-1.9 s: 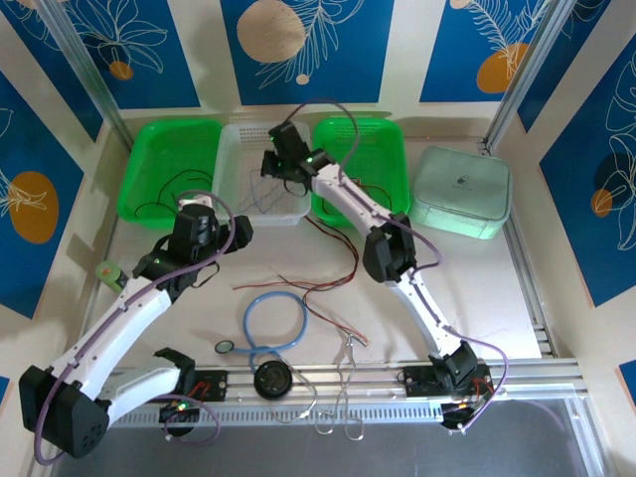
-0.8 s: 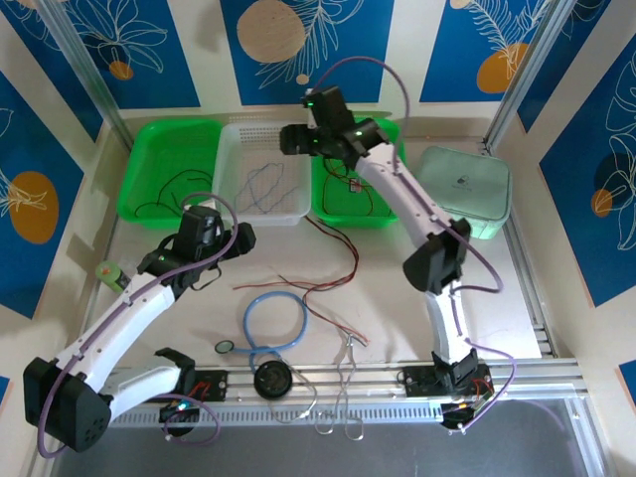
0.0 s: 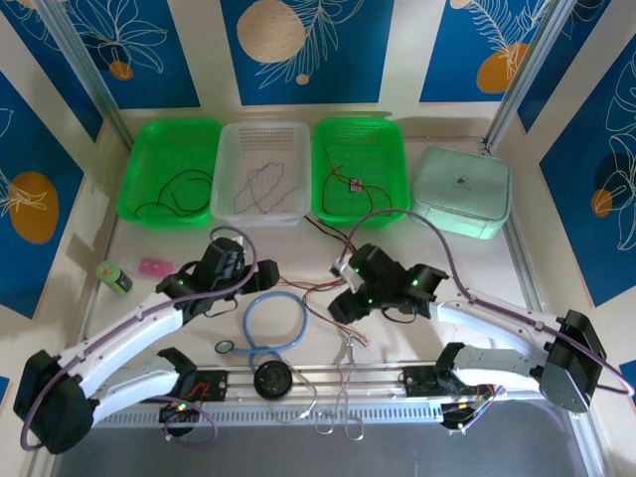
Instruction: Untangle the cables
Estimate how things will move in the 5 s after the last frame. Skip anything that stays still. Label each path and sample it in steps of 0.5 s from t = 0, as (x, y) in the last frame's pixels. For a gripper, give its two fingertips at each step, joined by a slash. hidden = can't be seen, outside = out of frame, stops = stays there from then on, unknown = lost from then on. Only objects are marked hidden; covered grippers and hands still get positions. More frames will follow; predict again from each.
red wire: (336, 286) (336, 286) (336, 286) (338, 283) (342, 269) (336, 251) (325, 230) (323, 225) (333, 218) stops
black wire: (334, 287) (334, 287) (334, 287) (336, 284) (342, 270) (336, 252) (323, 232) (321, 227) (331, 220) (335, 216) (337, 218)
robot's left gripper: (246, 277)/(274, 271) (230, 288)/(257, 277) (226, 288)/(253, 276) (224, 288)/(252, 277) (222, 276)/(251, 269) (237, 231)/(267, 229) (275, 237)/(297, 237) (314, 240)/(327, 238) (335, 225)/(342, 222) (342, 225)/(347, 223) (342, 221)/(349, 218)
robot's right gripper: (335, 307)/(351, 294) (322, 322)/(331, 306) (322, 323)/(326, 314) (330, 314)/(330, 313) (338, 282)/(338, 282) (338, 241)/(338, 241) (337, 217)/(337, 217) (335, 211)/(335, 211) (347, 203)/(348, 203) (349, 197)/(349, 197) (351, 199)/(351, 199)

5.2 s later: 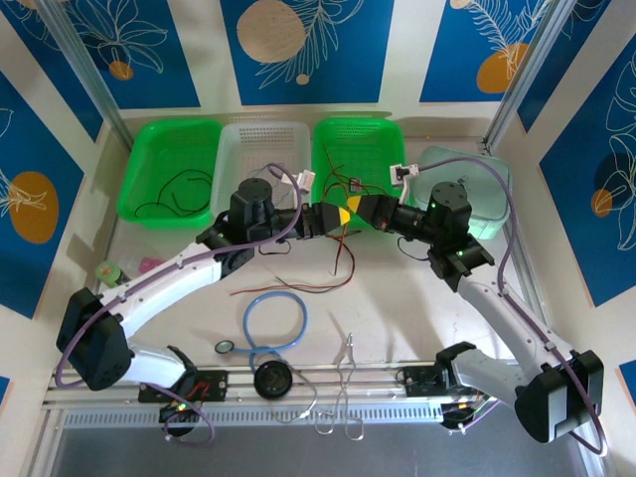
red wire: (338, 217) (338, 217) (338, 216) (336, 215) (335, 212) (335, 209) (331, 211) (325, 215) (321, 218) (321, 213) (325, 190)
black wire: (338, 219) (338, 219) (338, 218) (335, 217) (332, 217) (329, 217) (324, 216) (320, 215) (316, 213) (314, 210) (311, 199)
robot's left gripper: (341, 220)/(349, 217) (342, 219)/(349, 215) (337, 215)/(340, 210) (342, 215)/(342, 209) (342, 216)/(342, 213) (335, 219)/(335, 219) (312, 228)/(312, 228) (306, 199)/(306, 199) (316, 200)/(317, 200) (315, 198)/(315, 198) (310, 188)/(311, 188)
robot's right gripper: (349, 201)/(349, 201) (349, 202)/(349, 202) (353, 200)/(353, 200) (345, 198)/(345, 198) (340, 196)/(340, 196) (350, 190)/(350, 190) (395, 170)/(395, 170) (379, 169)/(385, 171) (334, 217)/(339, 211) (314, 218)/(317, 214) (335, 174)/(335, 174)

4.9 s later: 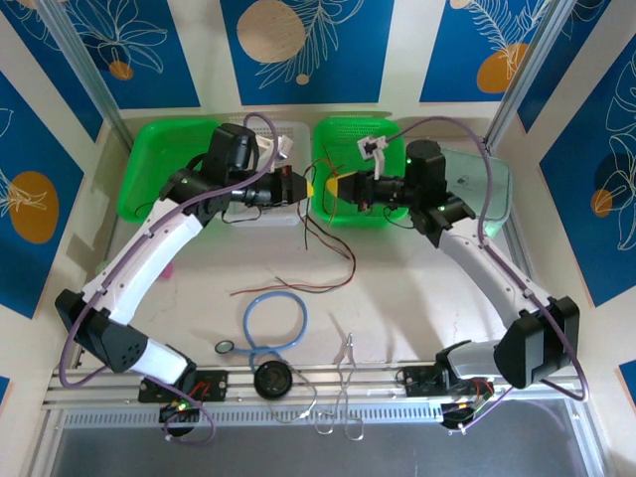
red wire: (321, 196) (341, 166) (354, 153) (366, 153) (414, 144) (493, 163) (470, 156) (475, 160) stops
black wire: (311, 202) (311, 190) (285, 172) (258, 167) (214, 167) (173, 194) (155, 116) (167, 133) (194, 154) (165, 128) (134, 147)
robot's left gripper: (310, 192)/(310, 191) (306, 172)/(306, 172) (253, 163)/(254, 163) (198, 163)/(198, 163) (147, 178)/(147, 178) (138, 168)/(138, 168) (103, 81)/(103, 81) (101, 91)/(101, 91) (144, 152)/(144, 152) (103, 105)/(103, 104) (98, 113)/(98, 113)
robot's right gripper: (328, 184)/(328, 184) (377, 143)/(378, 143) (424, 140)/(424, 140) (457, 139)/(458, 139) (493, 146)/(493, 146) (516, 146)/(516, 146) (513, 145)/(513, 145) (512, 147)/(512, 147) (508, 147)/(508, 147) stops

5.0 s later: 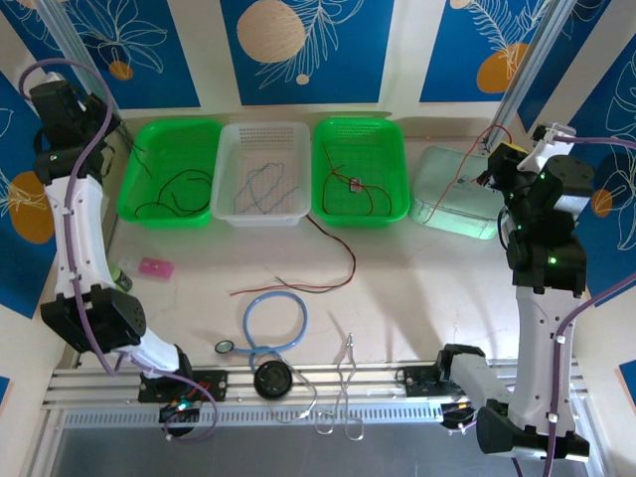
red wire: (473, 161) (474, 163) (474, 165) (471, 149) (430, 118) (374, 129) (352, 171) (351, 178) (355, 176) stops
black wire: (134, 147) (159, 160) (185, 174) stops
robot's left gripper: (97, 112)/(97, 112) (168, 171)/(168, 171) (184, 194)/(184, 194) (167, 179)/(190, 174) (175, 152)/(202, 146) (237, 206)/(263, 201) (238, 221)/(264, 214) (238, 228)/(264, 221) (233, 233)/(260, 226) (223, 269)/(250, 261) (223, 286)/(247, 275)
robot's right gripper: (506, 145)/(506, 146) (506, 146)/(506, 146) (507, 150)/(507, 150) (506, 142)/(506, 142) (470, 86)/(470, 86) (397, 103)/(397, 103) (365, 178)/(365, 178) (361, 198)/(365, 198) (359, 169)/(383, 168) (329, 229)/(347, 216) (310, 271)/(319, 255)

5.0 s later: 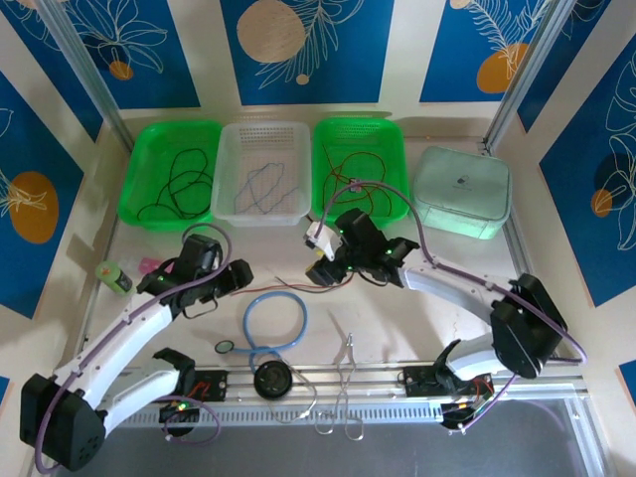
red wire: (312, 267) (312, 267) (312, 267) (312, 267) (310, 269) (309, 266) (311, 254) (310, 254) (310, 254) (310, 256) (318, 252)
black wire: (324, 263) (324, 263) (324, 263) (324, 263) (323, 265) (323, 260) (329, 244) (329, 244) (329, 243) (329, 242) (327, 233)
robot's left gripper: (222, 286)/(247, 275) (245, 290)/(262, 283) (265, 286)/(280, 282) (275, 280)/(287, 277) (279, 280)/(286, 279) (293, 271)/(294, 271) (310, 226)/(310, 226) (314, 222)/(314, 222) (313, 223)/(313, 223) (312, 222)/(312, 222) (306, 198)/(306, 198)
robot's right gripper: (310, 270)/(320, 254) (315, 267)/(325, 252) (333, 259)/(345, 245) (345, 254)/(358, 241) (354, 253)/(367, 240) (358, 254)/(371, 241) (353, 263)/(365, 245) (330, 279)/(336, 256) (303, 272)/(304, 250) (289, 253)/(289, 252) (312, 246)/(312, 245)

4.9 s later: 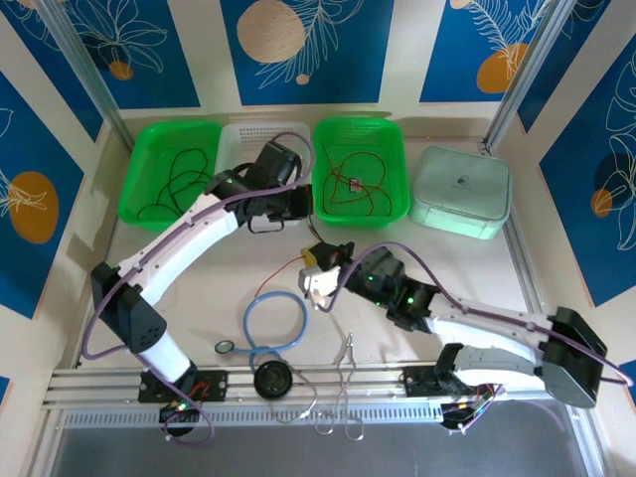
red wire: (313, 265) (338, 199) (387, 177) (382, 176) (408, 171) (433, 169) (465, 184) (463, 191) (462, 198) stops
black wire: (328, 240) (324, 209) (304, 185) (287, 183) (260, 191) (242, 193) (191, 221) (170, 188) (149, 155) (141, 139) (143, 142)
robot's left gripper: (308, 208)/(308, 208) (297, 180)/(297, 180) (270, 167)/(270, 167) (233, 170)/(233, 170) (195, 181)/(195, 181) (172, 185)/(172, 184) (155, 190)/(156, 190) (151, 172)/(152, 172) (115, 110)/(116, 110) (77, 67)/(77, 67) (77, 62)/(77, 62)
robot's right gripper: (305, 250)/(305, 249) (362, 184)/(363, 184) (411, 156)/(411, 156) (433, 156)/(433, 156) (455, 158)/(455, 158) (479, 161)/(480, 162) (508, 167)/(508, 167) stops

